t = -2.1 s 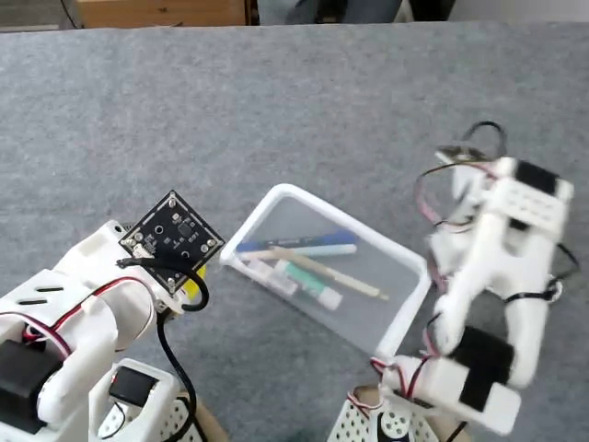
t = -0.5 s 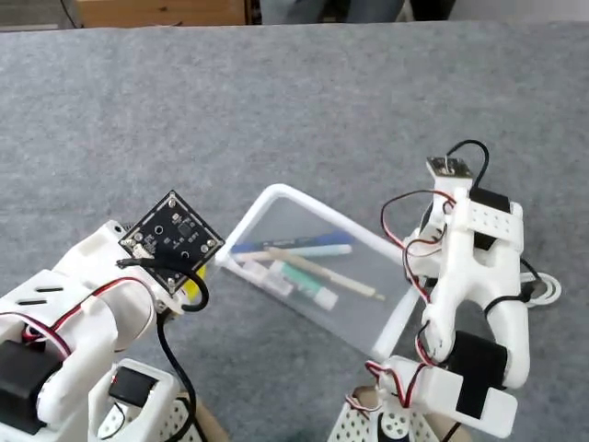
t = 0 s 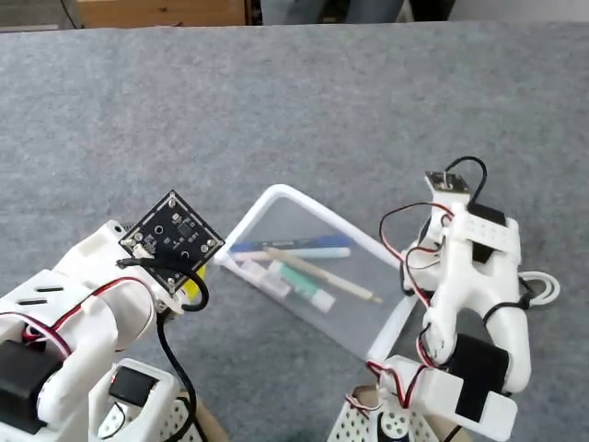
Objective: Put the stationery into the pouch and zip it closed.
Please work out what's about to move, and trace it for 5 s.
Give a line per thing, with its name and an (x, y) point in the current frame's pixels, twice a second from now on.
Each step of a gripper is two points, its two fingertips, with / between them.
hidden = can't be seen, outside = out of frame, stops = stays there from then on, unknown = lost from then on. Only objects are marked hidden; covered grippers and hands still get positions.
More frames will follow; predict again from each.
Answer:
translucent zipper pouch: (319, 274) (333, 278) (334, 278) (334, 278) (328, 275) (316, 272) (303, 270) (291, 269) stops
left gripper: (197, 256)/(203, 262) (197, 256)/(203, 262) (197, 255)/(203, 261) (197, 254)/(203, 260) (197, 255)/(203, 261) (197, 256)/(203, 262) (193, 244)/(200, 249) (189, 232)/(197, 237) (197, 216)/(207, 220) (206, 201)/(217, 203) (197, 210)/(209, 210)
right gripper: (410, 295)/(422, 296) (424, 304)/(435, 306) (422, 305)/(432, 306) (420, 305)/(429, 305) (417, 295)/(427, 295) (406, 273)/(415, 273) (388, 241)/(398, 242) (370, 210)/(381, 211) (371, 254)/(383, 253) (373, 297)/(385, 295) (378, 323)/(389, 321)

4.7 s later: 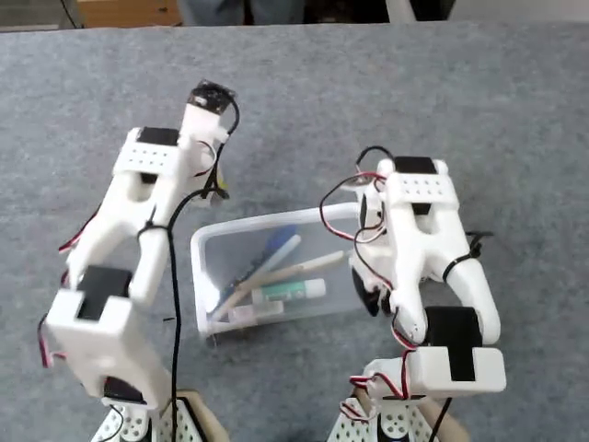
translucent zipper pouch: (291, 269) (291, 269) (286, 274) (282, 262) (265, 257) (260, 256) (260, 256) (260, 259) stops
left gripper: (210, 194)/(221, 196) (189, 221)/(201, 220) (190, 245)/(199, 246) (197, 264)/(206, 266) (191, 258)/(201, 260) (144, 231)/(181, 229) (113, 220)/(167, 215) (114, 221)/(167, 217) (118, 220)/(171, 216) stops
right gripper: (374, 315)/(386, 312) (381, 329)/(392, 327) (392, 297)/(404, 297) (382, 231)/(393, 231) (337, 193)/(348, 192) (310, 189)/(322, 186) (301, 191)/(313, 187) (302, 193)/(314, 190) (313, 178)/(332, 171) (335, 152)/(366, 141) (330, 159)/(357, 148)

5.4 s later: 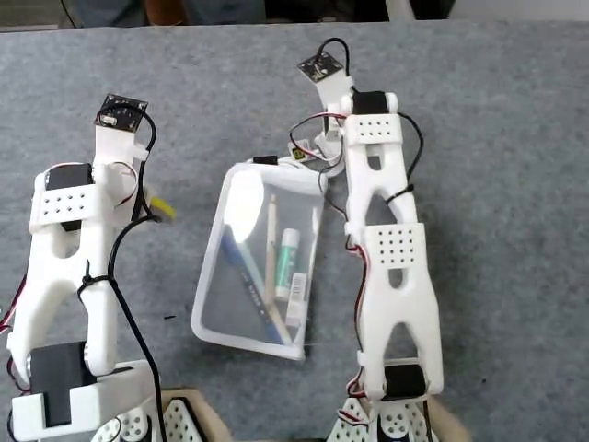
translucent zipper pouch: (261, 262) (262, 261) (282, 257) (287, 257) (276, 259) (278, 264) (283, 263) (281, 263) (278, 263) (270, 263) (262, 263)
left gripper: (121, 218)/(174, 215) (121, 218)/(174, 215) (114, 201)/(171, 201) (119, 187)/(181, 189) (136, 183)/(200, 186) (180, 176)/(249, 180) (211, 172)/(281, 180) (224, 171)/(293, 180) (237, 169)/(306, 180) (245, 171)/(294, 178) (253, 172)/(283, 177)
right gripper: (333, 157)/(348, 152) (337, 140)/(349, 136) (325, 88)/(335, 84) (302, 51)/(311, 47) (276, 42)/(286, 35) (278, 37)/(287, 30) (280, 34)/(289, 28) (278, 36)/(287, 30) (276, 39)/(285, 32) (284, 36)/(293, 30) (291, 33)/(300, 27)

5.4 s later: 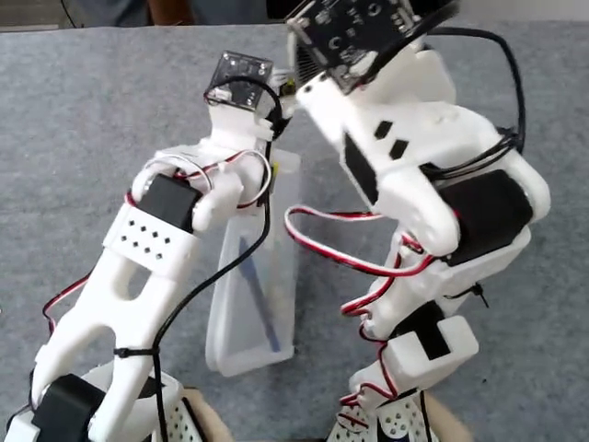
translucent zipper pouch: (256, 262) (250, 248) (241, 246) (228, 258) (226, 255) (250, 231) (317, 211) (313, 211) (304, 215) (299, 224) (278, 223)
left gripper: (260, 173)/(273, 176) (268, 171)/(280, 175) (277, 170)/(289, 175) (288, 171)/(299, 177) (286, 174)/(297, 180) (266, 167)/(290, 180) (248, 154)/(296, 182) (248, 154)/(296, 182) (253, 157)/(301, 186) (258, 160)/(305, 190) (258, 159)/(302, 187)
right gripper: (297, 30)/(306, 25) (368, 32)/(378, 27) (418, 44)/(429, 41) (433, 75)/(444, 74) (434, 93)/(445, 92) (444, 54)/(455, 52) (441, 23)/(452, 19) (403, 20)/(414, 14) (364, 21)/(375, 13) (327, 25)/(338, 16) (269, 41)/(280, 31)

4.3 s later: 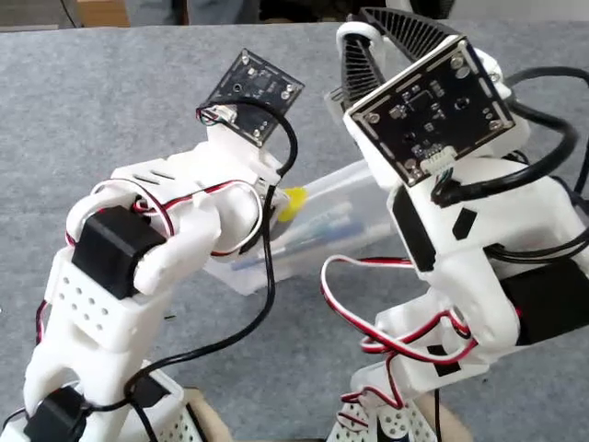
translucent zipper pouch: (307, 224) (286, 223) (279, 224) (289, 225) (283, 222) (266, 221) (261, 223) (264, 234) (258, 246) (248, 252) (301, 242)
left gripper: (258, 160)/(306, 191) (258, 160)/(303, 188) (265, 164)/(310, 193) (278, 175)/(322, 205) (283, 182)/(314, 206) (286, 191)/(295, 197) (265, 200)/(275, 205) (240, 244)/(249, 251) (212, 262)/(221, 268) (197, 273)/(207, 278) (201, 283)/(210, 290)
right gripper: (350, 18)/(362, 10) (292, 35)/(304, 25) (258, 47)/(269, 37) (253, 56)/(263, 46) (244, 67)/(254, 56) (262, 67)/(272, 55) (361, 40)/(373, 32) (376, 35)/(388, 28) (352, 45)/(363, 36) (355, 44)/(366, 34) (439, 33)/(451, 25)

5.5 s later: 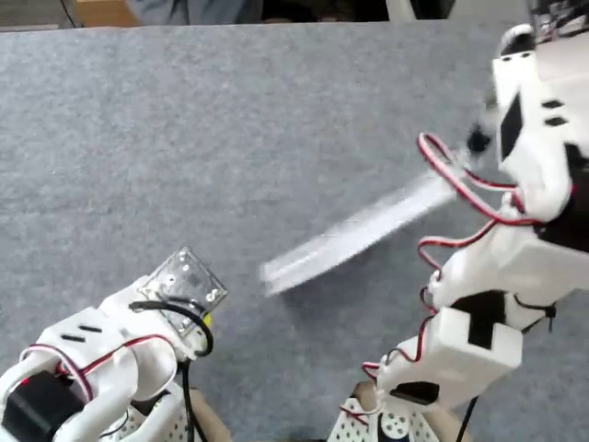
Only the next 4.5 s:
translucent zipper pouch: (364, 229) (363, 221) (328, 223) (297, 285) (283, 318) (280, 332) (277, 336) (273, 303) (279, 277) (269, 259)
left gripper: (204, 296)/(212, 303) (199, 272)/(207, 276) (202, 248)/(211, 249) (201, 258)/(250, 299) (219, 274)/(270, 336) (252, 296)/(279, 364) (277, 314)/(283, 377) (269, 310)/(274, 327) (251, 272)/(260, 289) (228, 262)/(242, 277)
right gripper: (515, 26)/(528, 20) (467, 23)/(480, 14) (388, 30)/(402, 22) (216, 110)/(225, 99) (144, 139)/(152, 127) (139, 136)/(147, 123) (135, 133)/(143, 120) (147, 127)/(155, 115) (224, 99)/(234, 89) (369, 64)/(381, 56)

